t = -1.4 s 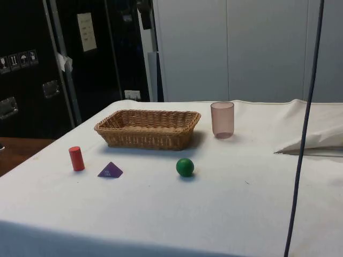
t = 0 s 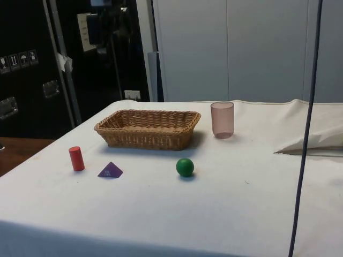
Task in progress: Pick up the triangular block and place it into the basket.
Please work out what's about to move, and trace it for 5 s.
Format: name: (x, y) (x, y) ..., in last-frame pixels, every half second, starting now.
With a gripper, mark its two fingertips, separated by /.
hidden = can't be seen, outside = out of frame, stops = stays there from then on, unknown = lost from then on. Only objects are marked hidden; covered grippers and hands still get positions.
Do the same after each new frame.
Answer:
purple triangular block: (110, 171) (110, 171) (110, 171) (110, 171) (110, 171) (110, 171) (110, 171) (110, 171) (109, 169) (107, 158) (103, 143)
gripper: (104, 62)/(128, 55) (98, 85)/(121, 75) (95, 110)/(116, 97) (95, 130)/(114, 114) (95, 148)/(113, 131) (92, 160)/(111, 142) (95, 168)/(114, 150) (99, 173)/(115, 158) (105, 171)/(110, 164) (102, 160)/(108, 154) (98, 143)/(104, 138)

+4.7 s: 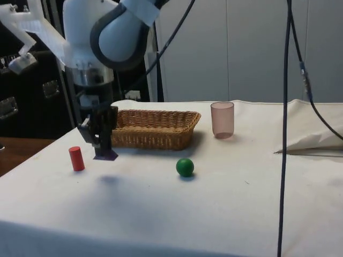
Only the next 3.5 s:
purple triangular block: (106, 154) (103, 135) (111, 118) (127, 112) (139, 112) (148, 117) (152, 121) (153, 125)
gripper: (101, 155)/(107, 150) (98, 135)/(105, 131) (106, 118)/(112, 114) (122, 112)/(128, 108) (135, 112)/(140, 108) (144, 118)/(149, 114) (146, 122)/(153, 115) (143, 125)/(155, 114)

